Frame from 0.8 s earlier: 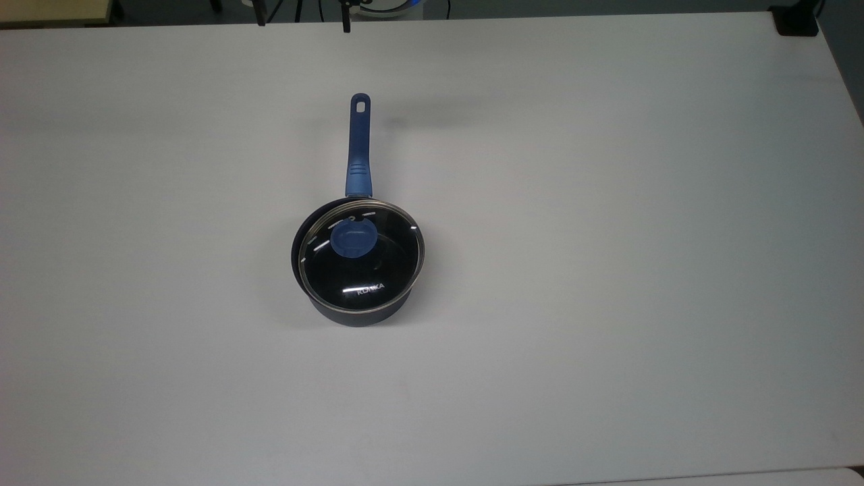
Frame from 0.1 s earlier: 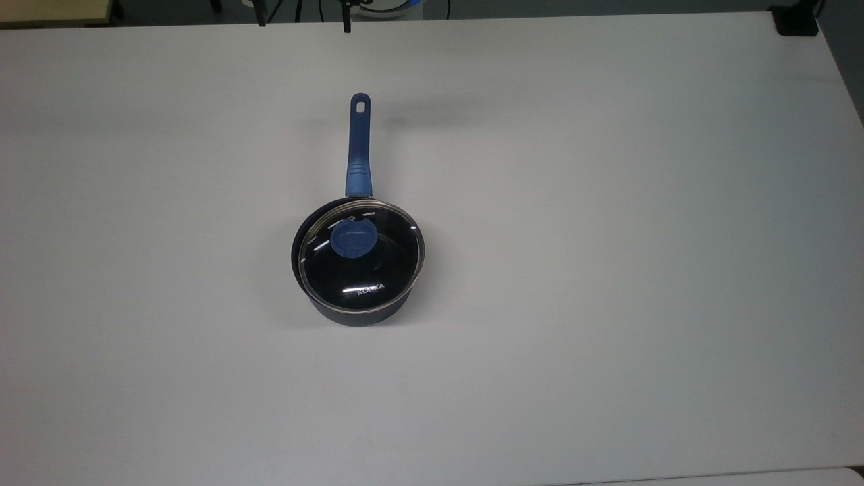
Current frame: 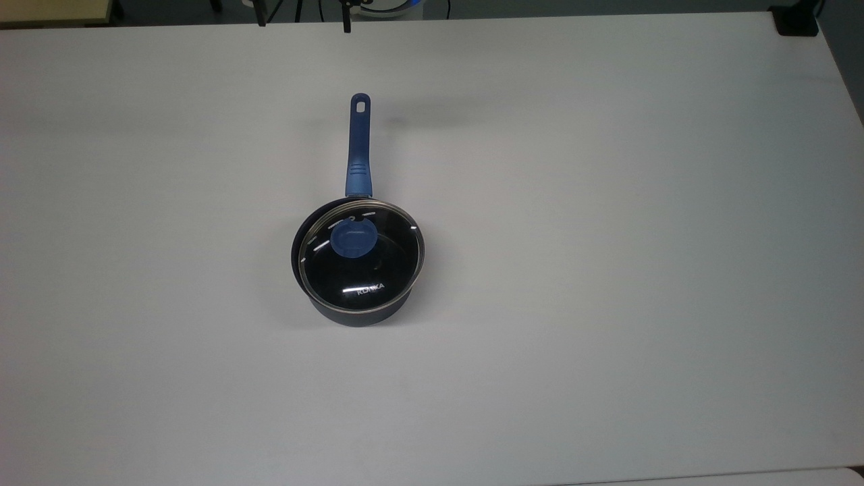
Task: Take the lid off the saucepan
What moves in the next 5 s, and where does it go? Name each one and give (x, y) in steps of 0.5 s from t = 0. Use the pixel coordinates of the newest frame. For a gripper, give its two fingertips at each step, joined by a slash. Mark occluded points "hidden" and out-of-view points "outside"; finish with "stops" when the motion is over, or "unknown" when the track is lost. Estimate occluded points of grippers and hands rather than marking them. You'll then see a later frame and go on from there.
glass lid with blue knob: (360, 254) (360, 254) (360, 254) (360, 254) (360, 254) (361, 255) (359, 249) (330, 201) (285, 156) (240, 135) (246, 143)
black two-finger gripper: (262, 24)/(347, 31) (261, 24)/(346, 31) (245, 89)/(327, 100) (273, 181)/(346, 200) (309, 228)/(374, 245) (326, 239)/(380, 251) (325, 237)/(373, 248) (295, 192)/(345, 204) (252, 152)/(302, 161) (212, 136)/(259, 142) (206, 133)/(263, 142)

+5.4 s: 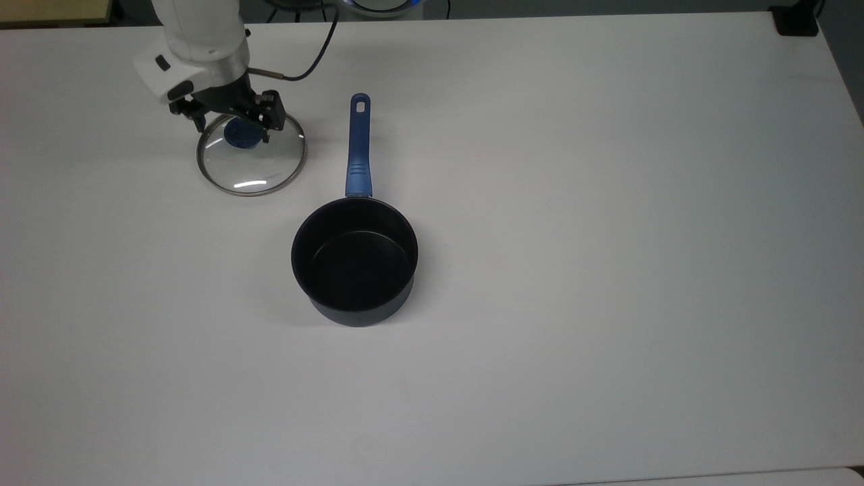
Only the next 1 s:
black two-finger gripper: (201, 131)/(266, 142) (218, 35)/(295, 51) (239, 32)/(321, 42)

